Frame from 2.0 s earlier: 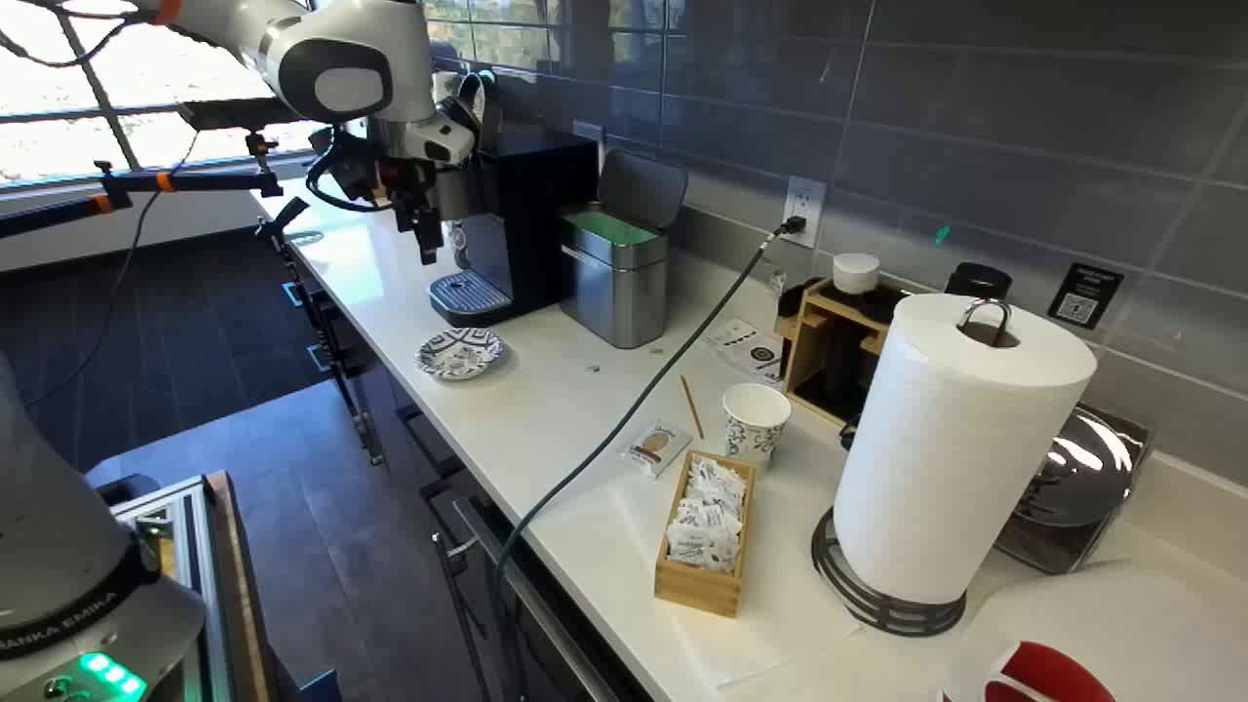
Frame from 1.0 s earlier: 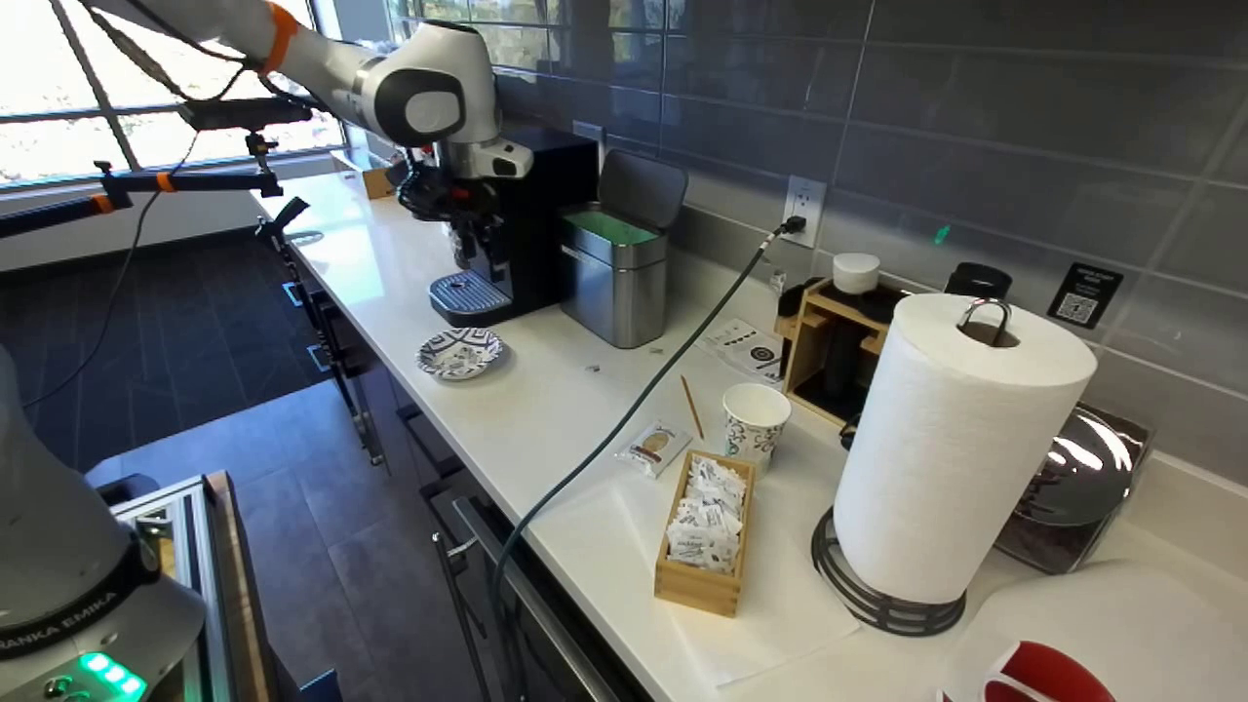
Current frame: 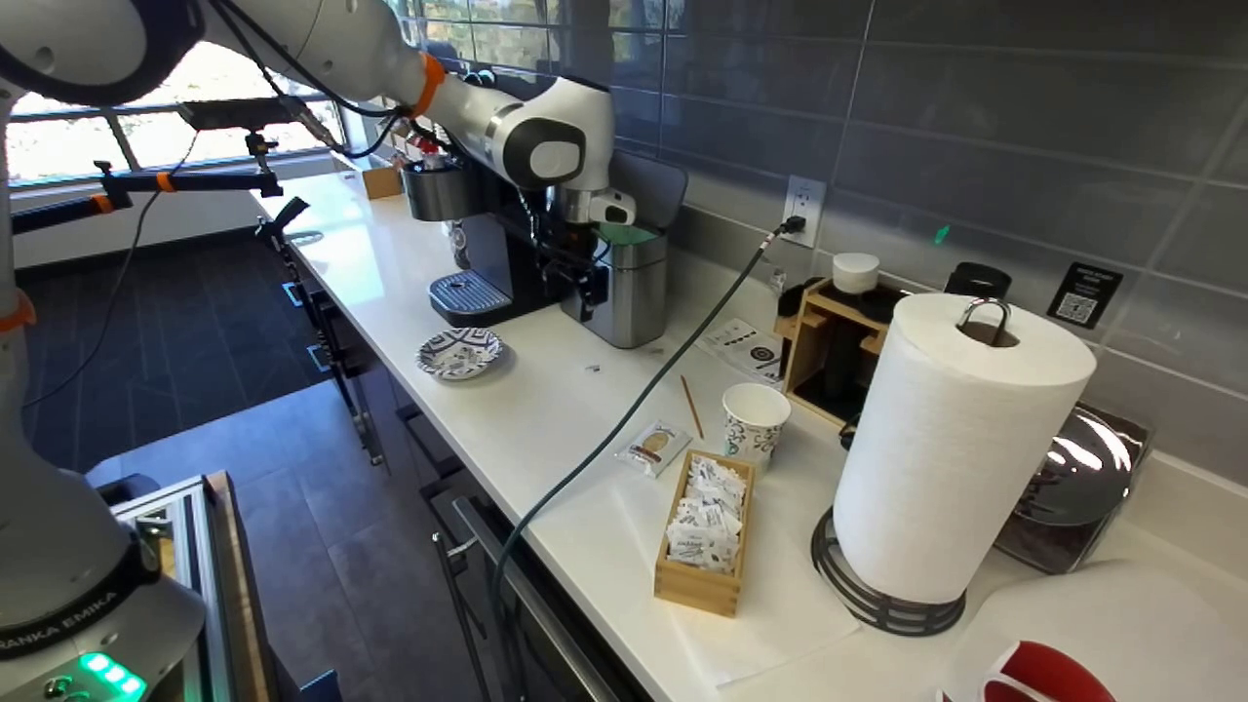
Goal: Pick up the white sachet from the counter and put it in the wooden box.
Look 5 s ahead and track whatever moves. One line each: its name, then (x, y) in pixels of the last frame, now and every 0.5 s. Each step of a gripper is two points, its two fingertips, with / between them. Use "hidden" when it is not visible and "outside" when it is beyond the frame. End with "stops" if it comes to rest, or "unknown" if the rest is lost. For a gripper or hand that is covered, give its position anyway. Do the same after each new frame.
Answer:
gripper: (586, 321)/(553, 298) (599, 329)/(566, 307) (610, 359)/(578, 336) (606, 358)/(572, 342) (611, 362)/(577, 352) (592, 366)/(560, 359) (575, 359)/(542, 347) (585, 357)/(552, 344) (602, 360)/(570, 346) (620, 371)/(589, 354) (627, 371)/(594, 355)

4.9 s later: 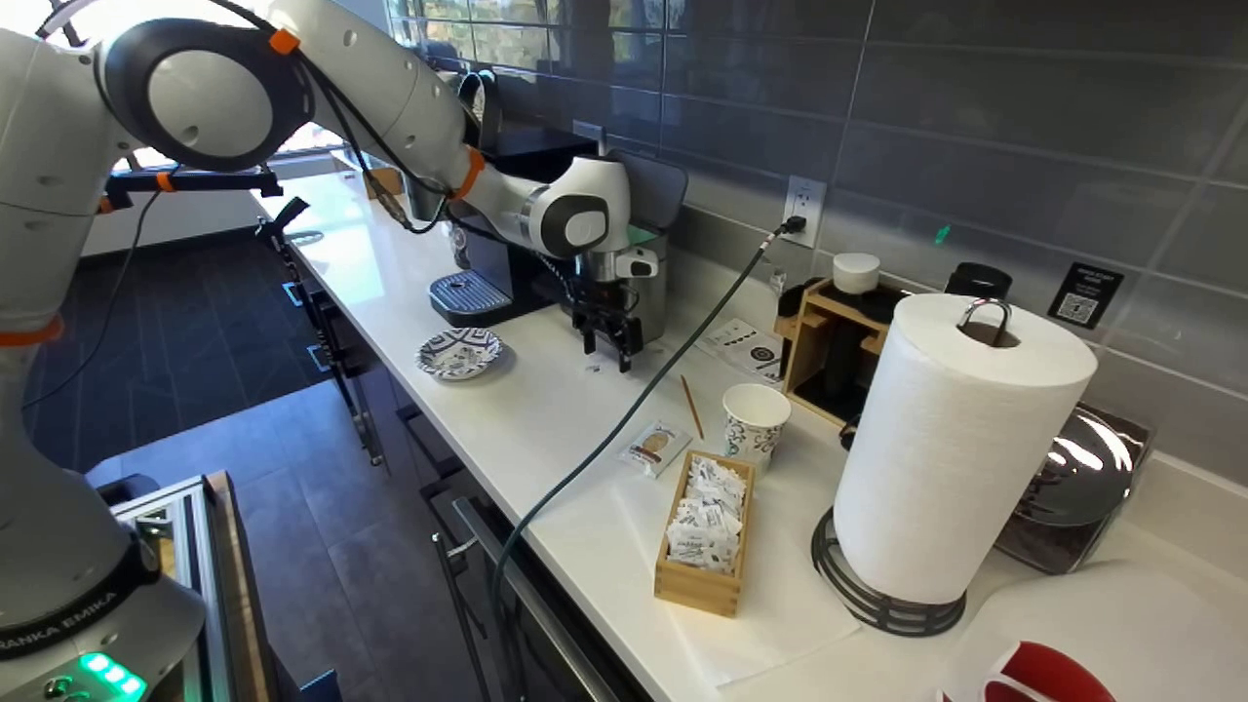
small white sachet: (593, 369) (593, 369) (593, 369) (593, 369) (593, 369) (593, 369) (594, 371) (595, 372) (603, 374) (654, 365) (678, 377)
gripper: (625, 371)/(592, 354) (627, 381)/(591, 364) (608, 379)/(571, 362) (598, 369)/(562, 353) (600, 365)/(566, 351) (612, 371)/(580, 357) (617, 377)/(589, 364) (601, 379)/(592, 375) (603, 379)/(602, 379) (660, 365)/(659, 365) (695, 371)/(694, 370)

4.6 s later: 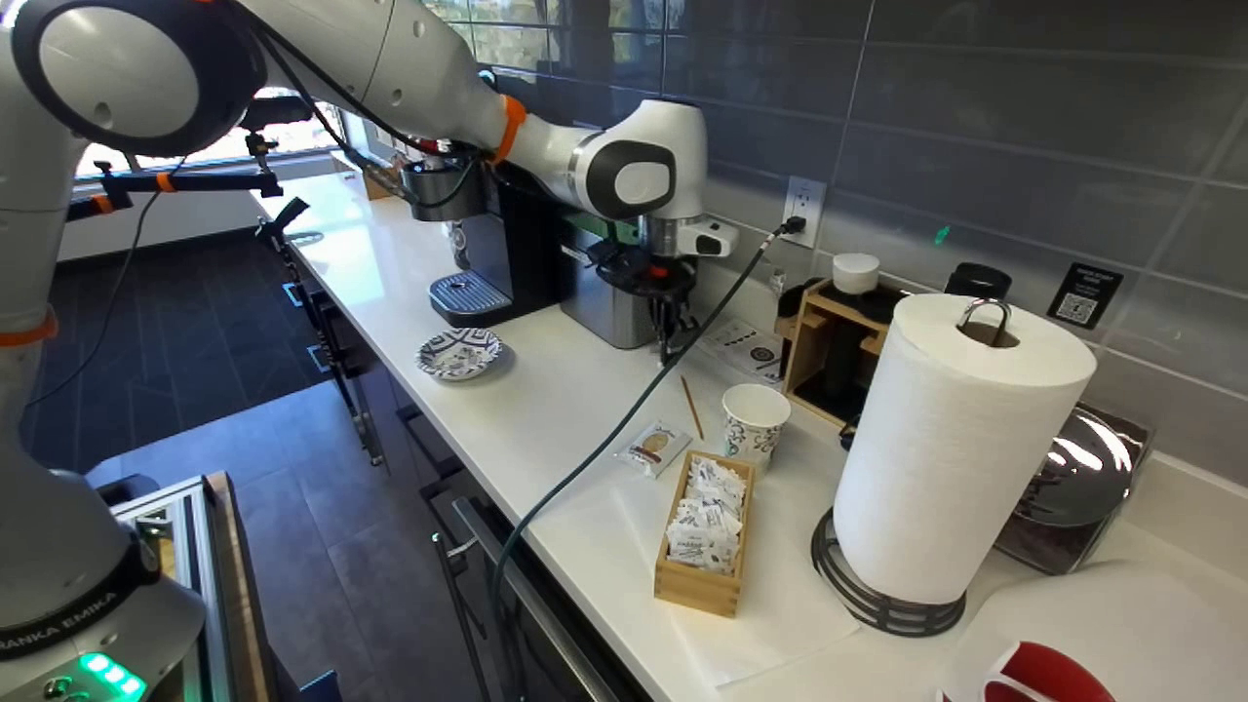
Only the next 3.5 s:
small white sachet: (665, 363) (682, 380) (699, 398) (708, 408) (720, 424) (725, 447) (711, 461) (702, 470)
gripper: (669, 365)/(668, 365) (696, 376)/(696, 375) (693, 398)/(693, 397) (707, 409)/(707, 409) (728, 421)/(728, 420) (725, 451)/(725, 450) (714, 461)/(714, 460) (702, 478)/(701, 472)

